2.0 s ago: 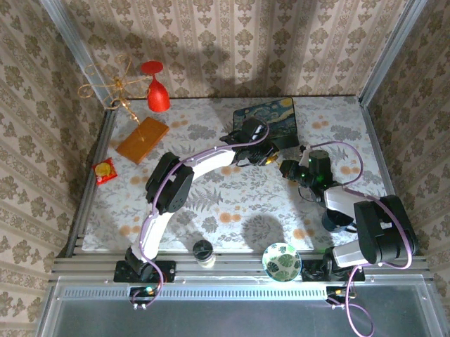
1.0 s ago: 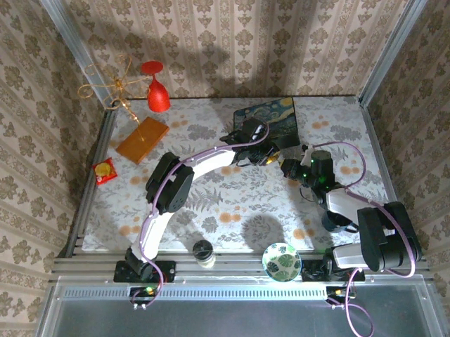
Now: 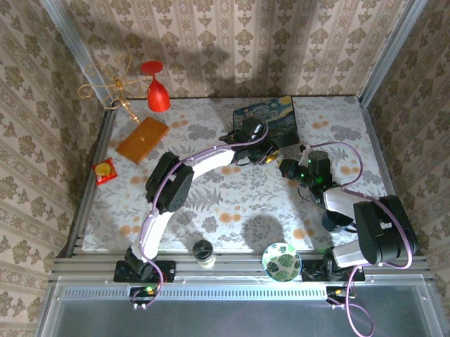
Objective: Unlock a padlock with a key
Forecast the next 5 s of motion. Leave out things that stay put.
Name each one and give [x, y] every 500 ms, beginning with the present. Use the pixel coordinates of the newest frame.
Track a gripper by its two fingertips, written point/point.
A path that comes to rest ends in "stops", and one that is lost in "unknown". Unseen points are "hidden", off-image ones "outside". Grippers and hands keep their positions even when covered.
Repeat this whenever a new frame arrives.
Starry Night tin box: [266, 124] [266, 124] [266, 124] [266, 124] [265, 124] [265, 124] [266, 125] [265, 131] [265, 138] stops
small brass padlock: [271, 157] [272, 157] [272, 157] [272, 157] [271, 157] [271, 157] [272, 157] [269, 162] [266, 166] stops
small metal key: [278, 162] [278, 162] [278, 162] [277, 162] [276, 160] [277, 158] [278, 159] hidden hidden hidden [266, 173]
left gripper: [267, 161]/[276, 154] [268, 161]/[276, 154] [268, 161]/[276, 154] [268, 161]/[276, 154] [266, 160]/[275, 154] [266, 161]/[275, 154] [268, 161]/[276, 155] [265, 166]/[274, 160] [262, 170]/[271, 165] [248, 176]/[261, 167] [244, 162]/[251, 154]
right gripper: [278, 162]/[279, 166] [278, 162]/[279, 166] [278, 162]/[278, 166] [278, 162]/[278, 165] [277, 160]/[277, 163] [278, 155]/[278, 159] [280, 157]/[279, 161] [286, 157]/[284, 165] [292, 158]/[290, 168] [292, 156]/[288, 167] [286, 148]/[276, 157]

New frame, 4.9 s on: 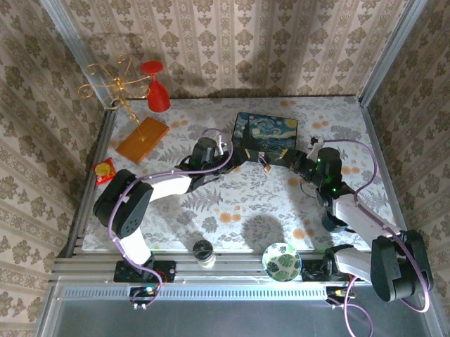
left gripper: [238, 166]/[248, 154] [267, 144]/[262, 154] [271, 147]/[265, 155] [272, 146]/[266, 154] [273, 145]/[266, 153] [270, 151]/[266, 157] [263, 161]/[265, 162] [260, 168]/[264, 166] [260, 168]/[263, 165] stops
right gripper: [286, 150]/[277, 159] [284, 141]/[273, 150] [284, 139]/[272, 148] [284, 138]/[273, 148] [284, 138]/[273, 148] [280, 143]/[273, 149] [274, 152]/[274, 151] [268, 160]/[272, 155] [263, 167]/[265, 163] [261, 169]/[263, 166] [262, 169]/[263, 166]

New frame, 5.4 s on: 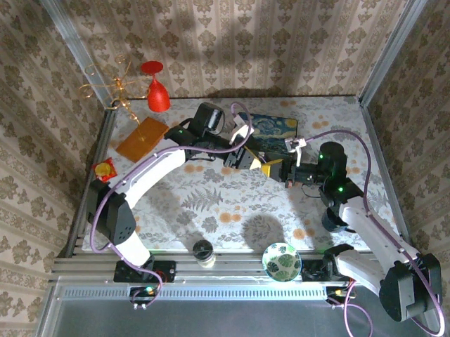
left gripper: [260, 165]/[261, 164] [259, 162]/[258, 155] [260, 168]/[264, 161] [261, 172]/[271, 168] stops
right gripper: [262, 168]/[263, 165] [273, 169]/[273, 165] [292, 174]/[292, 175] [303, 178]/[302, 183] [303, 177]/[302, 182] [302, 175]/[301, 180] stops

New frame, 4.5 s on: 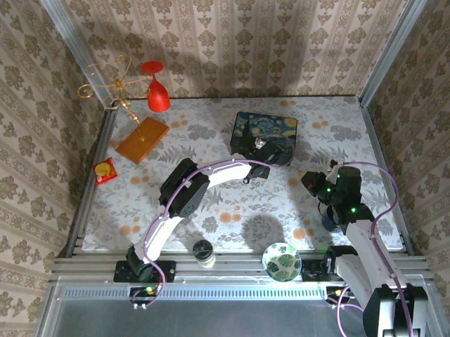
Starry Night tin box: [264, 138] [264, 138] [265, 137] [267, 136] [269, 136] [268, 128] [268, 127] stops
small brass padlock: hidden hidden hidden hidden [274, 168] [276, 162] [277, 160] stops
left gripper: [261, 171]/[269, 171] [261, 171]/[269, 170] [263, 170]/[271, 169] [266, 170]/[274, 169] [270, 170]/[278, 168] [272, 165]/[281, 160] [273, 163]/[282, 158] stops
right gripper: [302, 173]/[301, 178] [302, 173]/[301, 178] [299, 175]/[299, 179] [295, 176]/[294, 180] [290, 178]/[290, 182] [289, 174]/[289, 178] [287, 172]/[287, 176] [286, 169]/[286, 174] [286, 168]/[286, 172] stops

